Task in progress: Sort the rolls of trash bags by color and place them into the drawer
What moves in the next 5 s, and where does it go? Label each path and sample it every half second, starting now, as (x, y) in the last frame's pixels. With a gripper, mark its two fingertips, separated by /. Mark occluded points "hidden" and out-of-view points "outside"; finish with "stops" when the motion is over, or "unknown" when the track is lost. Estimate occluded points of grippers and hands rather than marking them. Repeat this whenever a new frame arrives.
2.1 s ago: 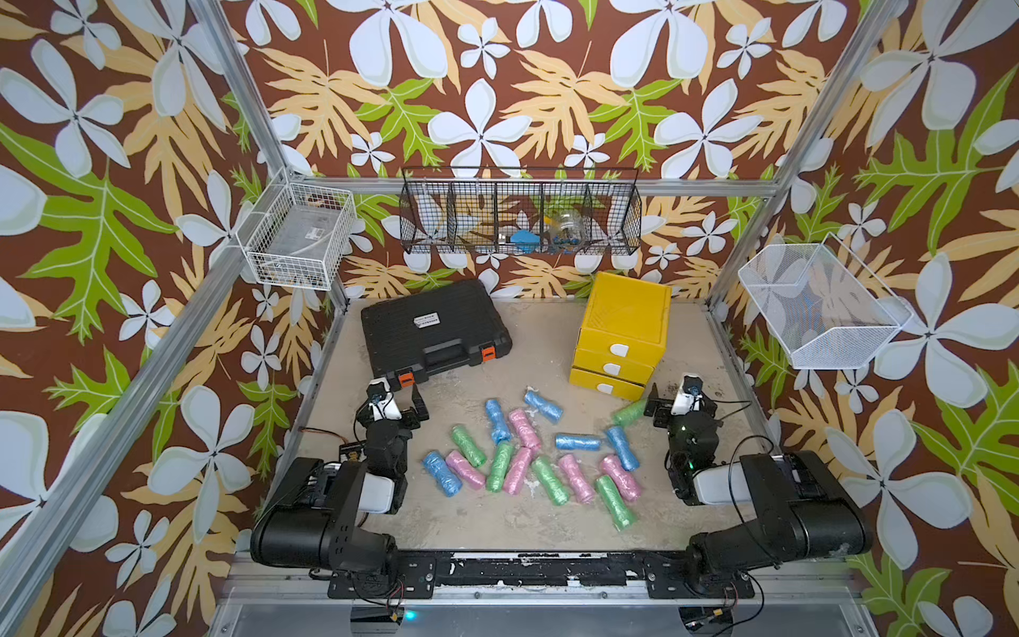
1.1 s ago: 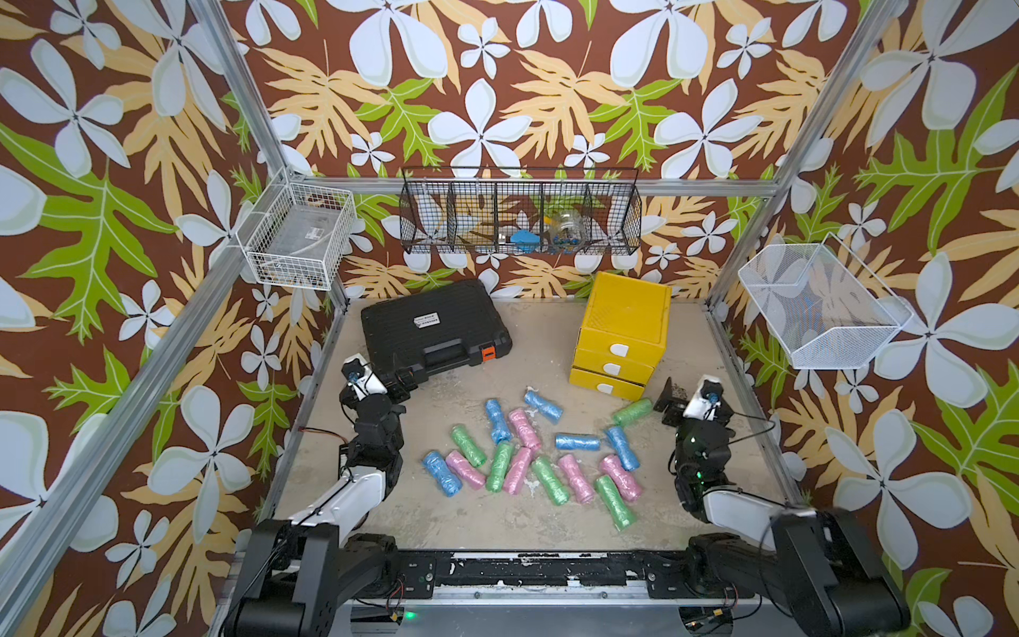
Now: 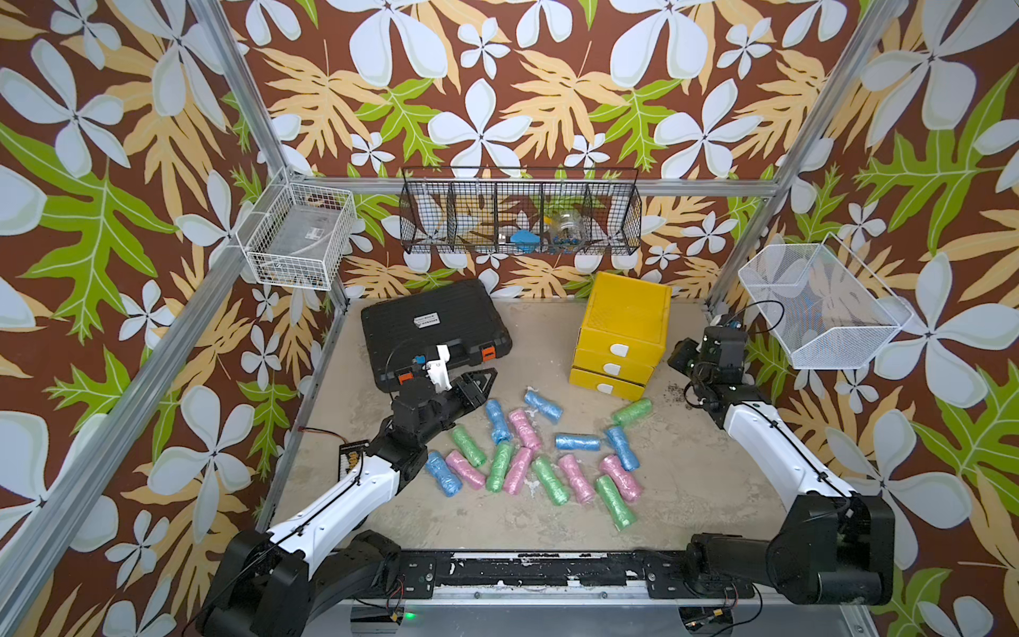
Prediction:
yellow top drawer: (623, 323) (616, 322) (609, 321) (602, 320) (602, 320) (602, 320) (601, 321) (599, 323) (586, 336) (573, 349) (568, 354)
robot's left gripper: (485, 377)/(495, 371) (511, 370)/(521, 363) (545, 365)/(551, 359) (570, 359)/(575, 350) (575, 353)/(582, 339) (578, 348)/(585, 336) (581, 344)/(586, 334) (579, 346)/(583, 338) (564, 359)/(567, 352) (549, 373)/(552, 366) (542, 382)/(546, 372)
robot's right gripper: (678, 343)/(691, 351) (640, 349)/(653, 356) (637, 349)/(657, 359) (641, 360)/(661, 367) (647, 358)/(668, 364) (648, 358)/(668, 364) (648, 356)/(668, 363) (647, 358)/(667, 365) (641, 352)/(654, 357) (639, 333)/(651, 338) (638, 335)/(653, 341)

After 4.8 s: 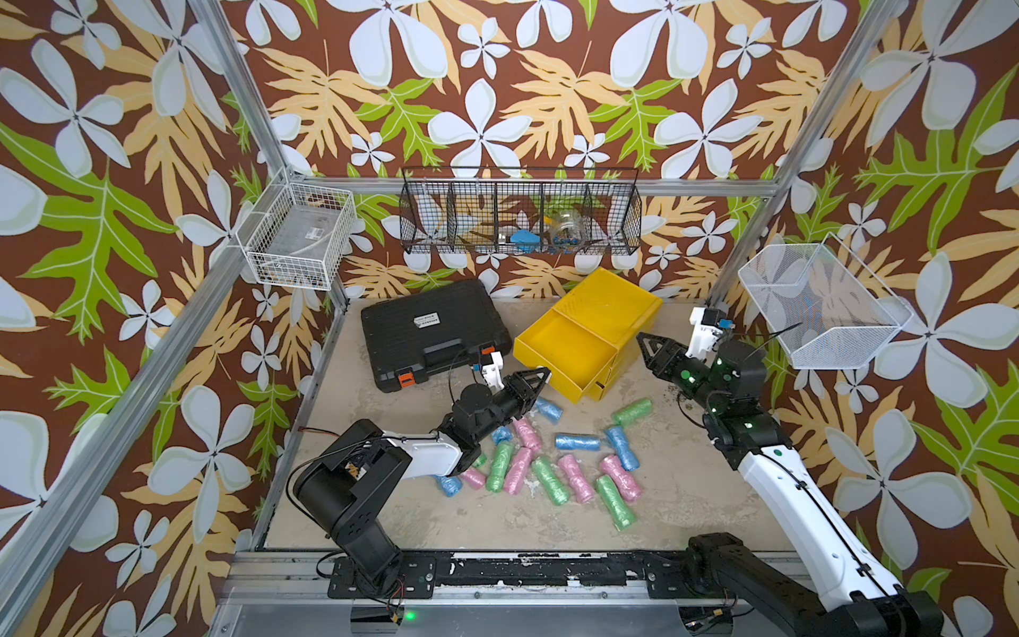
pink trash bag roll: (517, 470) (517, 470) (517, 470) (517, 470) (517, 470) hidden (554, 402) (579, 371) (586, 362) (582, 369) (580, 373)
robot's left gripper: (544, 378)/(547, 371) (532, 387)/(538, 373) (516, 407)/(530, 400) (510, 465)/(526, 466) (516, 468)/(527, 471) (522, 458)/(530, 460) (566, 394)/(573, 398) (593, 357)/(600, 361) (586, 363)/(595, 369) (576, 348)/(593, 358) (494, 399)/(511, 401)
robot's right gripper: (639, 335)/(651, 340) (640, 342)/(660, 350) (607, 406)/(620, 409) (587, 450)/(602, 449) (591, 447)/(608, 446) (593, 425)/(614, 423) (619, 390)/(643, 387) (626, 389)/(649, 387) (628, 386)/(652, 383) (621, 375)/(646, 372) (607, 357)/(626, 355)

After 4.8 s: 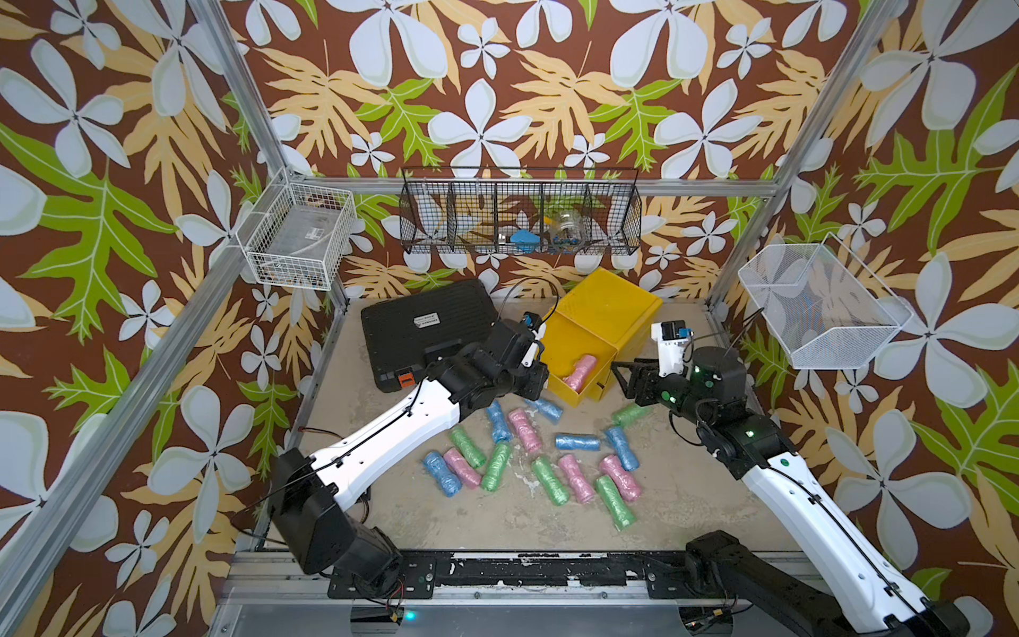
pink trash bag roll: (462, 467) (462, 467) (462, 467) (463, 467) (466, 461) (478, 429) (517, 370) (565, 338) (572, 348) (558, 350) (549, 351)
robot's left gripper: (530, 369)/(547, 375) (471, 437)/(489, 433) (462, 465)/(477, 454) (461, 476)/(475, 463) (463, 478)/(471, 470) (472, 438)/(475, 436) (518, 371)/(522, 372) (563, 346)/(567, 348) (571, 360)/(574, 362) (565, 357)/(576, 363) (562, 341)/(573, 347)

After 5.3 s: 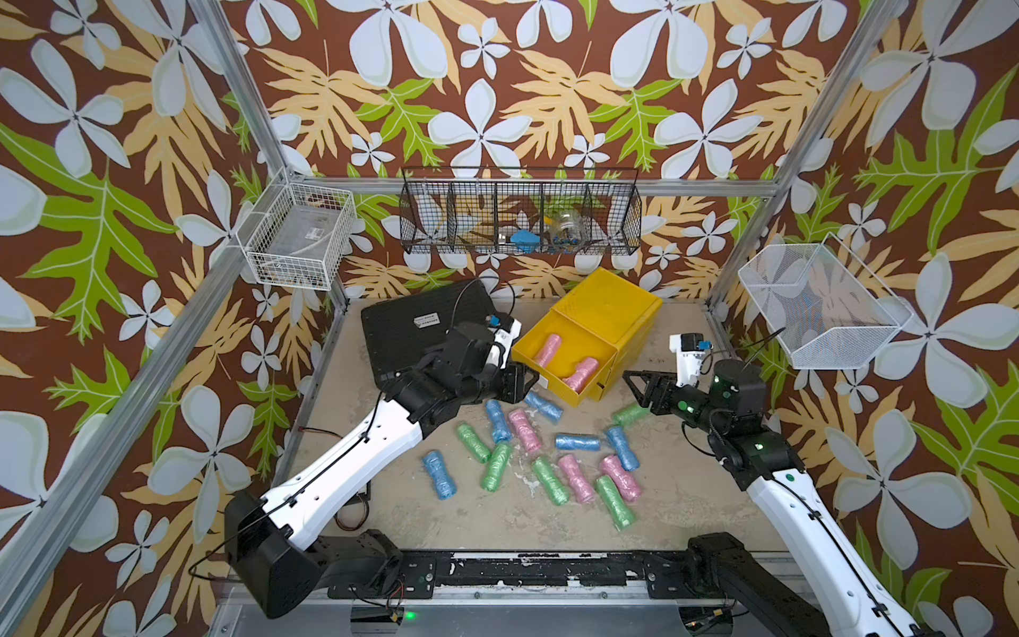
pink trash bag roll: (525, 432) (525, 432) (525, 432) (526, 430) (531, 422) (532, 424) (532, 425) (531, 425) (523, 425) (515, 424) (503, 414)
robot's left gripper: (524, 374)/(539, 377) (512, 430)/(527, 424) (520, 442)/(533, 431) (525, 441)/(538, 432) (533, 434)/(533, 434) (523, 427)/(535, 419) (520, 430)/(533, 417) (524, 429)/(536, 413) (525, 436)/(533, 423) (517, 432)/(520, 429) (504, 423)/(507, 420)
robot's right gripper: (624, 373)/(641, 374) (622, 382)/(639, 382) (626, 381)/(643, 381) (628, 380)/(646, 380) (630, 380)/(647, 380) (629, 380)/(646, 380) (632, 378)/(649, 378) (634, 380)/(650, 379) (635, 381)/(650, 381) (635, 384)/(650, 383) (646, 365)/(672, 371)

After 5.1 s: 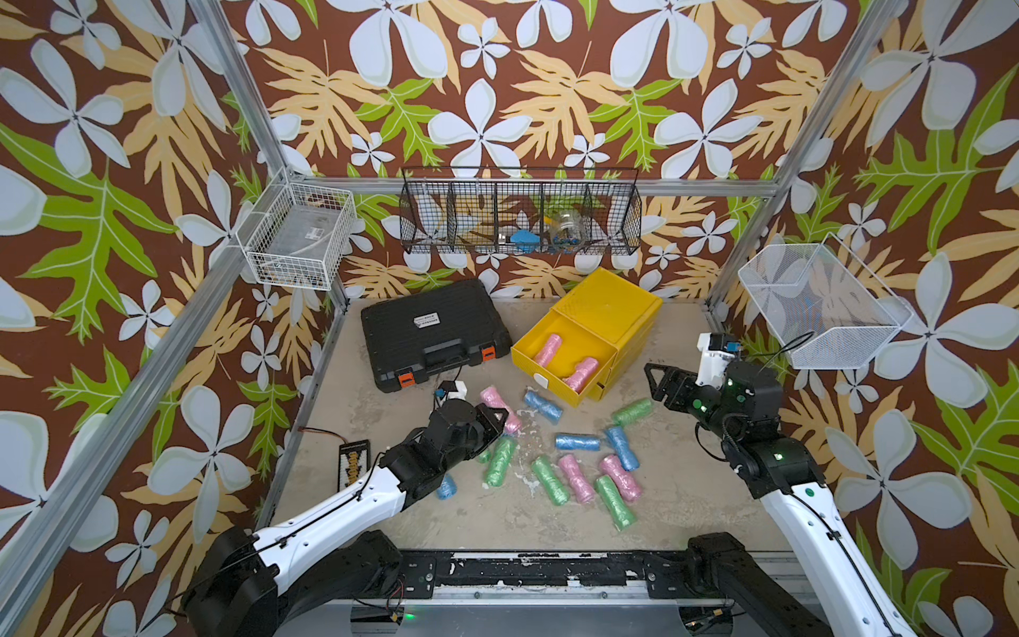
pink trash bag roll: (500, 409) (532, 341) (568, 338) (570, 350) (567, 359) stops
pink trash bag roll: (575, 478) (575, 478) (575, 478) (575, 478) (575, 478) (575, 478) (575, 478) (575, 478) (578, 472) (585, 458) (596, 446)
robot's left gripper: (503, 415)/(506, 412) (532, 350)/(537, 350) (567, 344)/(571, 346) (568, 357)/(571, 359) (568, 340)/(581, 348) (534, 360)/(550, 366) (499, 409)/(516, 411) (497, 414)/(513, 415) (499, 417)/(515, 418) (506, 418)/(522, 418) (534, 424)/(545, 422)
robot's right gripper: (646, 366)/(673, 373) (636, 368)/(659, 371) (629, 365)/(651, 365) (631, 364)/(654, 364) (632, 363)/(655, 363) (625, 403)/(642, 405) (585, 469)/(601, 468) (576, 475)/(593, 474) (573, 482)/(589, 480) (582, 471)/(588, 471) (594, 451)/(599, 450)

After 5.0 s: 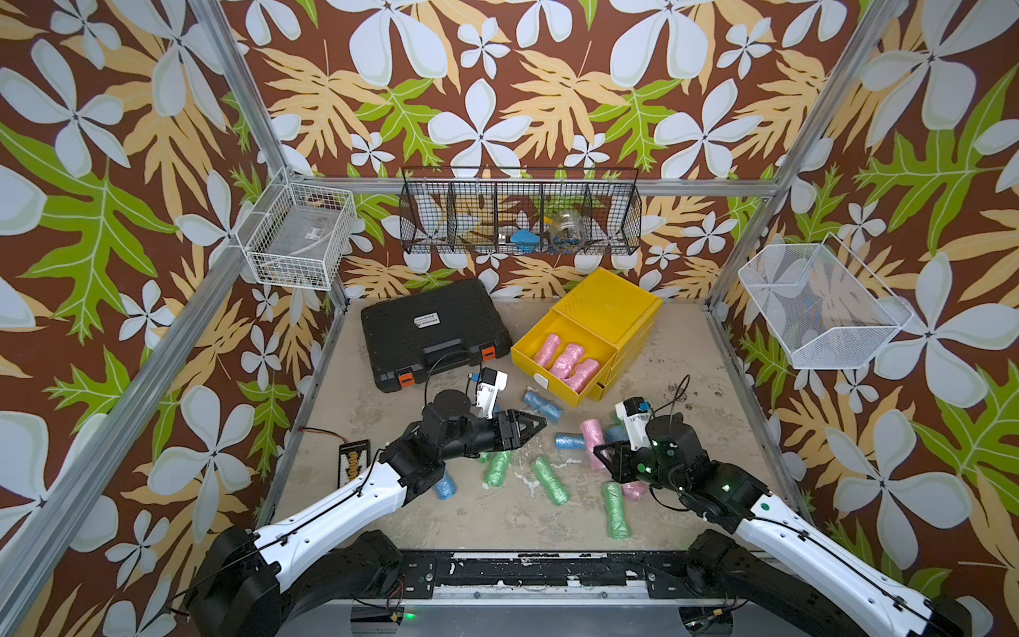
pink trash bag roll: (596, 446) (587, 440) (572, 428) (566, 399) (567, 341) (557, 341) stops
robot's left gripper: (533, 424)/(545, 422) (555, 423)/(565, 420) (557, 423)/(568, 419) (573, 402)/(574, 402) (570, 335)/(575, 336) (556, 331)/(561, 334) (556, 320)/(571, 329) (543, 316)/(562, 324) (521, 384)/(539, 391) (527, 390)/(543, 397) (533, 394)/(548, 401)
robot's right gripper: (594, 451)/(599, 450) (584, 449)/(587, 448) (571, 436)/(573, 435) (562, 418)/(575, 412) (612, 382)/(636, 380) (615, 398)/(641, 396) (612, 424)/(644, 424) (604, 442)/(628, 441) (599, 467)/(629, 465) (604, 477)/(636, 477) (619, 480)/(644, 481)

